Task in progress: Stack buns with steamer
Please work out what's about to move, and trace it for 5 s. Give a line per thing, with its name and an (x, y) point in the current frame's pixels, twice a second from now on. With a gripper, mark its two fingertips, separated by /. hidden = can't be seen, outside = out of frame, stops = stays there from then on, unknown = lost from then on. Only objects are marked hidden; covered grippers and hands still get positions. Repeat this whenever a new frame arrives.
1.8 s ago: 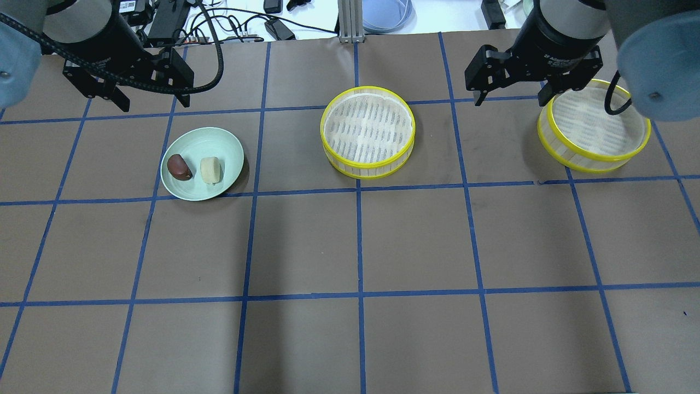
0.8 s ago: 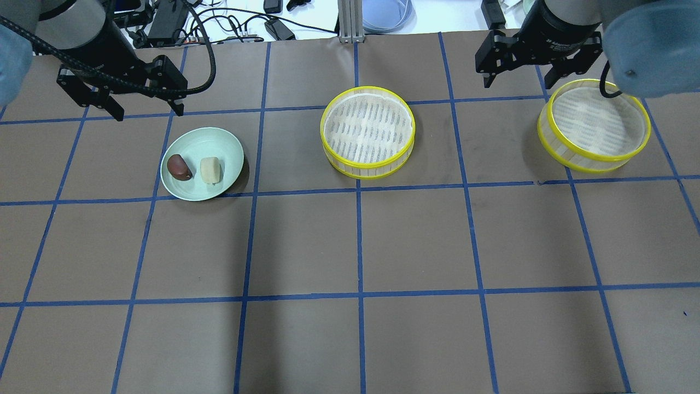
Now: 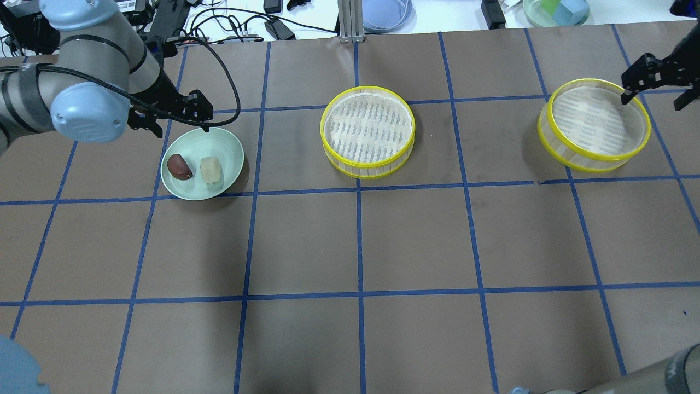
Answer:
white bun: (210, 170) (210, 169) (209, 164) (209, 159) (264, 127) (316, 104) (339, 121) (338, 131) stops
yellow steamer basket with cloth liner: (594, 126) (594, 126) (594, 126) (594, 126) (595, 128) (597, 130) (600, 126) (592, 106) (570, 89) (505, 78) (415, 88)
robot's left gripper: (166, 137)/(208, 131) (189, 156)/(226, 151) (203, 165)/(230, 161) (210, 141)/(215, 141) (253, 98)/(256, 97) (315, 93)/(317, 92) (337, 115)/(339, 114) (334, 125)/(346, 117) (319, 114)/(350, 92) (261, 95)/(296, 79) (178, 114)/(217, 108)
robot's right gripper: (627, 103)/(676, 109) (658, 116)/outside (648, 120)/(685, 124) (630, 128)/(662, 130) (631, 135)/(651, 137) (639, 137)/(645, 138) (648, 127)/(653, 128) (653, 107)/(657, 108) (627, 92)/(632, 93) (559, 84)/(563, 84) (462, 101)/(466, 102)

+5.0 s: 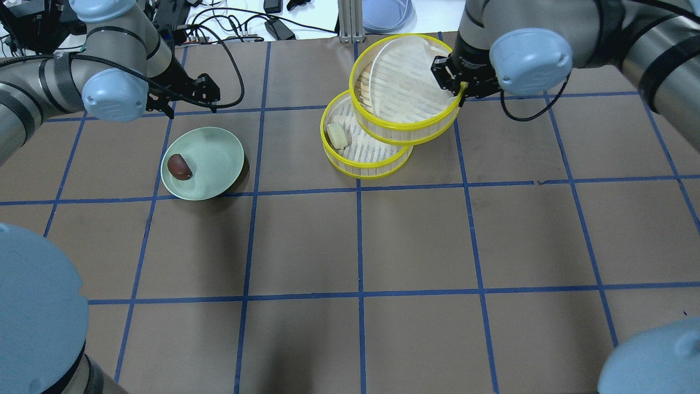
brown bun: (179, 167) (179, 167) (179, 167) (183, 166) (187, 165) (194, 144) (203, 130) (205, 127) (217, 118) (281, 105) (328, 103)
yellow steamer basket with cloth liner: (407, 89) (374, 95) (370, 105) (370, 112) stops
robot's left gripper: (176, 118)/(214, 112) (170, 159)/(207, 148) (164, 171)/(199, 158) (173, 173)/(202, 160) (187, 170)/(195, 166) (195, 147)/(201, 144) (204, 131)/(207, 129) (206, 129)/(210, 127) (214, 118)/(217, 115) (277, 102)/(280, 99) (326, 100)/(330, 97)
robot's right gripper: (455, 103)/(459, 104) (419, 112)/(422, 114) (416, 125)/(419, 127) (416, 128)/(419, 129) (413, 130)/(417, 131) (411, 130)/(415, 132) (411, 131)/(414, 132) (406, 128)/(420, 135) (401, 96)/(440, 114) (453, 94)/(510, 107) (494, 109)/(562, 113)

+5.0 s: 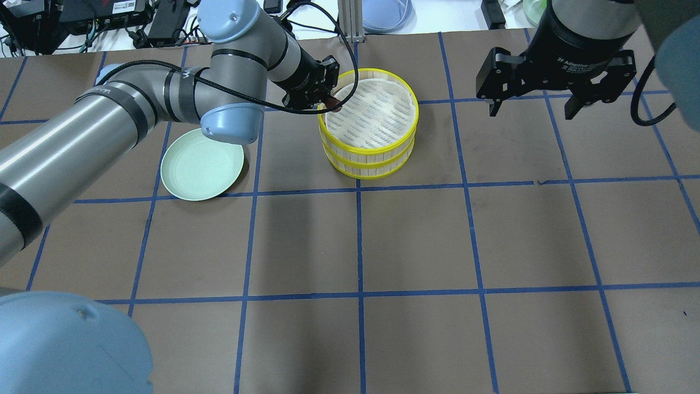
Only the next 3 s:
brown bun: (331, 103) (342, 110) (341, 124) stops
robot's left gripper: (329, 101)/(333, 98) (344, 113)/(356, 101) (334, 118)/(362, 88) (290, 117)/(327, 98) (215, 120)/(262, 114) (142, 124)/(200, 116) (142, 121)/(199, 107)

